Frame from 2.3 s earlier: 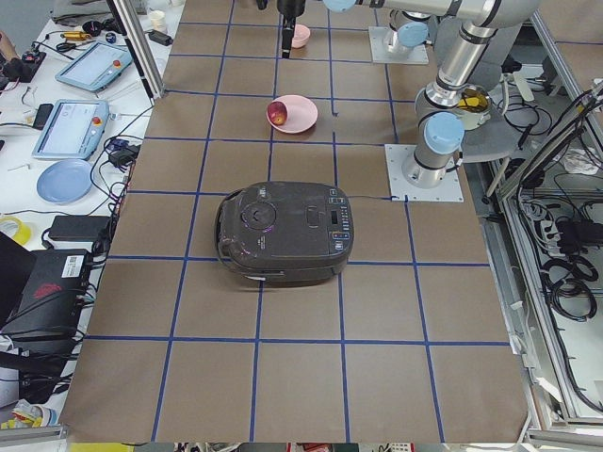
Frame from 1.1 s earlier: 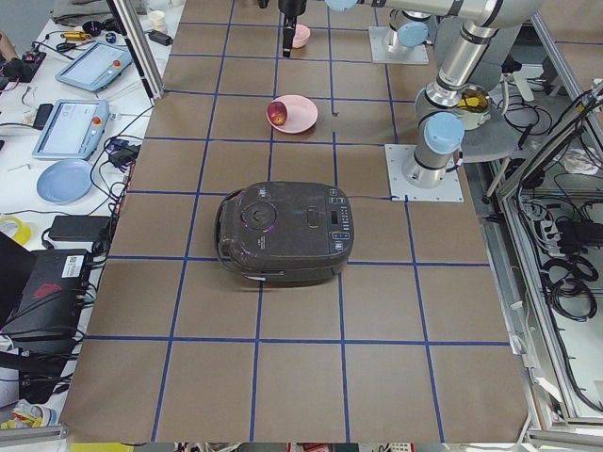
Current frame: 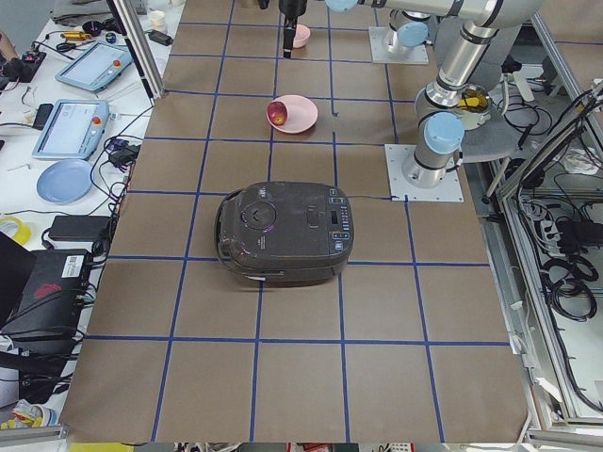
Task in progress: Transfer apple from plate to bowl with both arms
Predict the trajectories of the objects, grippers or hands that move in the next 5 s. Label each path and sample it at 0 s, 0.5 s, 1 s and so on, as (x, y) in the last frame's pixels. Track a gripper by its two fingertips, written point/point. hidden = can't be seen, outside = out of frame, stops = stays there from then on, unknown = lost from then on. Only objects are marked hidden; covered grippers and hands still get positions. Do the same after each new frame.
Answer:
red apple: (277, 113) (277, 113) (277, 113) (277, 113) (277, 113) (277, 113) (277, 113) (277, 113) (277, 113) (273, 109) (266, 101)
left gripper: (287, 57)/(287, 52) (287, 58)/(288, 52) (287, 59)/(288, 53) (287, 59)/(288, 54) (286, 62)/(287, 57) (285, 73)/(285, 66) (284, 90)/(283, 83) (283, 108)/(281, 99) (283, 117)/(279, 107) (280, 115)/(275, 105) (273, 107)/(267, 96)

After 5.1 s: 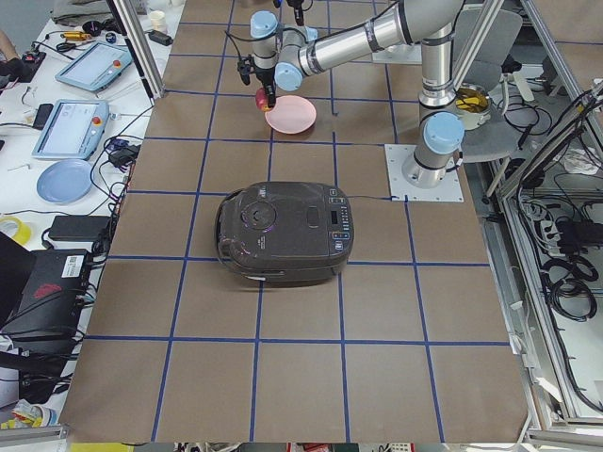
red apple: (265, 100) (265, 86) (265, 72) (268, 67) (271, 64) (279, 62) (291, 60) (295, 62) (296, 65) stops
small pink bowl: (297, 36) (296, 44) (294, 52) (295, 60) (296, 67) stops
left gripper: (271, 105)/(266, 95) (269, 92)/(265, 81) (267, 79)/(265, 68) (270, 73)/(268, 62) (275, 70)/(273, 60) (284, 67)/(281, 57) (298, 65)/(294, 55) (299, 58)/(297, 49) (298, 50)/(298, 41) (296, 42)/(299, 34) (300, 38)/(301, 31)
right gripper: (301, 29)/(300, 24) (299, 38)/(298, 34) (298, 48)/(297, 43) (297, 54)/(296, 49) (296, 59)/(296, 54) (296, 61)/(296, 56) outside outside outside outside outside

